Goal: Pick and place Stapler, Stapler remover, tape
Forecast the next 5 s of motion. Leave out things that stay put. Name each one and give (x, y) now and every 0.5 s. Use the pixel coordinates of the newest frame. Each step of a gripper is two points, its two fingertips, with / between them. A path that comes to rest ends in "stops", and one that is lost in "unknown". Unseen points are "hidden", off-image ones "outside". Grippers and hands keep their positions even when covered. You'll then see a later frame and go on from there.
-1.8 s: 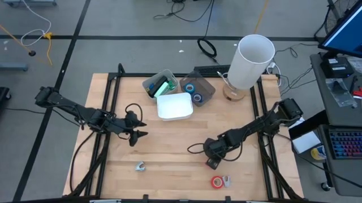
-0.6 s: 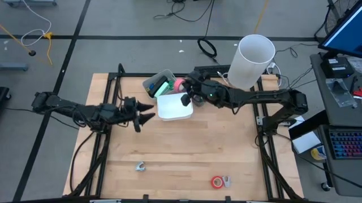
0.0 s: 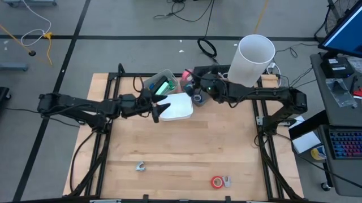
pink tape roll: (187, 75) hidden hidden hidden hidden hidden (202, 94) stops
robot's left gripper: (168, 97)/(171, 104) (168, 97)/(171, 103) (167, 97)/(171, 104) (167, 98)/(171, 105) (167, 100)/(171, 107) (168, 101)/(171, 108) (167, 106)/(170, 113) (166, 112)/(168, 119) stops
robot's right gripper: (191, 73)/(192, 72) (197, 79)/(198, 78) (206, 87)/(207, 86) (205, 91)/(207, 90) (204, 92)/(206, 91) (203, 92)/(206, 90) (196, 98)/(198, 96) (215, 148)/(216, 147) (219, 175)/(219, 173) (218, 179)/(219, 172) (217, 181)/(218, 174)

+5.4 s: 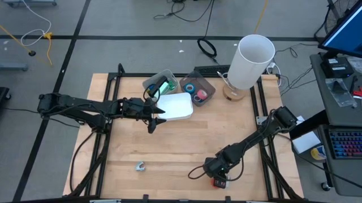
red tape roll: (217, 182) (214, 179) (207, 154) (197, 113) (189, 80) hidden hidden hidden hidden (195, 87) (195, 87)
robot's left gripper: (165, 112)/(167, 120) (165, 112)/(167, 120) (165, 113)/(167, 120) (165, 113)/(167, 120) (166, 112)/(168, 119) (166, 113)/(168, 120) (166, 113)/(168, 120) (167, 115)/(168, 122) (166, 119)/(167, 126) (161, 127)/(162, 135) (161, 128)/(161, 136)
robot's right gripper: (219, 180)/(221, 173) (219, 175)/(220, 172) (202, 159)/(202, 158) (192, 89)/(193, 89) (194, 79)/(195, 78) (197, 84)/(198, 83) (200, 84)/(201, 83) (195, 86)/(197, 85) (189, 89)/(192, 86) (194, 130)/(195, 128) (218, 169)/(220, 168)

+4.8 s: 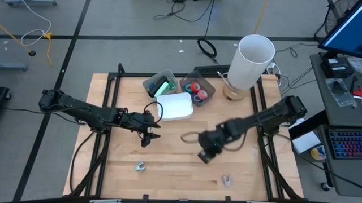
grey staple remover: (227, 181) (227, 181) (227, 181) (227, 181) (227, 181) (224, 176) (207, 146) (190, 117) hidden hidden hidden
robot's left gripper: (161, 128)/(161, 136) (161, 128)/(161, 136) (161, 127)/(161, 136) (161, 127)/(161, 136) (161, 127)/(161, 136) (161, 128)/(161, 136) (161, 128)/(161, 137) (157, 126)/(157, 135) (147, 116)/(149, 123) stops
robot's right gripper: (208, 157)/(209, 156) (228, 179)/(232, 177) (229, 182)/(234, 181) (230, 182)/(235, 181) (232, 181)/(232, 181) (230, 179)/(230, 179) (211, 159)/(211, 159) (187, 117)/(187, 117) (179, 99)/(179, 99) (184, 106)/(184, 106) (187, 104)/(187, 104)

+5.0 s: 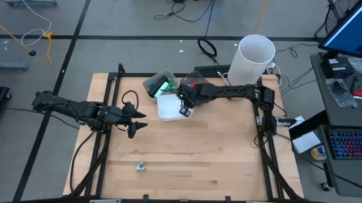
robot's left gripper: (147, 117)/(148, 124) (148, 116)/(149, 124) (148, 116)/(149, 124) (148, 121)/(148, 129) (141, 141)/(141, 149) (137, 153)/(139, 161) (137, 155)/(140, 163) (136, 153)/(140, 160) (135, 150)/(139, 157) (136, 154)/(140, 161) (137, 155)/(141, 162)
robot's right gripper: (187, 104)/(187, 104) (184, 105)/(184, 105) (184, 107)/(185, 106) (181, 111)/(183, 109) (179, 114)/(180, 112) (194, 119)/(195, 116) (211, 124)/(212, 121) (219, 128)/(219, 126) (224, 125)/(224, 123) stops

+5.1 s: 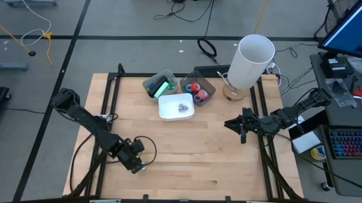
light blue staple remover: (141, 166) (141, 166) (141, 166) hidden hidden (162, 133) (169, 111) (172, 105) stops
robot's left gripper: (138, 156)/(142, 163) (139, 154)/(142, 162) (140, 157)/(142, 165) (142, 157)/(144, 162) (145, 159)/(145, 159) (162, 129)/(163, 130) (167, 109)/(167, 109) (171, 103)/(172, 104) (171, 104)/(172, 105) (170, 103)/(173, 106) (172, 105)/(174, 109)
robot's right gripper: (224, 125)/(225, 123) (224, 125)/(225, 123) (224, 123)/(225, 121) (224, 123)/(225, 121) (224, 123)/(225, 121) (225, 123)/(225, 121) (232, 119)/(233, 117) (232, 120)/(232, 118) (232, 122)/(232, 120) (232, 122)/(232, 120) (231, 129)/(231, 126)

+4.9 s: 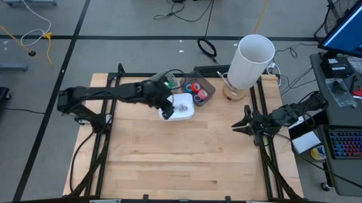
robot's left gripper: (172, 104)/(175, 108) (163, 107)/(165, 112) (153, 117)/(154, 121) (144, 114)/(144, 119) (138, 113)/(139, 117) stops
robot's right gripper: (232, 130)/(231, 127) (239, 124)/(238, 122) (235, 128)/(234, 126) (235, 124)/(234, 122) (232, 126)/(232, 124) (228, 129)/(227, 127) (227, 130)/(227, 128) (229, 137)/(228, 135) (229, 135)/(228, 132) stops

